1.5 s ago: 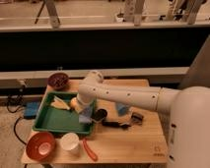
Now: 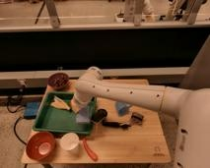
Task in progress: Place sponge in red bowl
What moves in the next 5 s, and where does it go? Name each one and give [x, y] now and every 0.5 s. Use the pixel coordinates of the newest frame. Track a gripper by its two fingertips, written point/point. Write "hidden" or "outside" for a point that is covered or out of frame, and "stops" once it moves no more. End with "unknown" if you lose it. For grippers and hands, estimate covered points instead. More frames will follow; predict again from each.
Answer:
blue sponge: [83, 115] [82, 115] [80, 116] [78, 117] [75, 119] [71, 122] [67, 124] [63, 127] [59, 131] [55, 134] [52, 137]
robot's right gripper: [79, 108]/[76, 111] [77, 108]/[75, 111] [75, 109]/[72, 112] [71, 110]/[69, 113] [68, 113]/[66, 116] [64, 116]/[62, 120] [60, 118]/[59, 122] [56, 121]/[55, 125] [51, 125]/[49, 129] [47, 129]/[46, 133] [44, 133]/[42, 137]

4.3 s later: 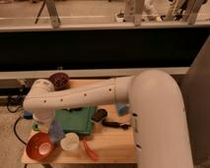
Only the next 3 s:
blue sponge: [56, 133] [53, 136] [51, 138] [50, 140] [49, 142] [47, 143] [46, 144]
robot's right gripper: [48, 128]/[47, 132] [45, 131]/[44, 136] [43, 134]/[41, 139] [41, 135]/[39, 141] [41, 131]/[36, 149] [41, 129]/[35, 151] [41, 130]/[34, 152]

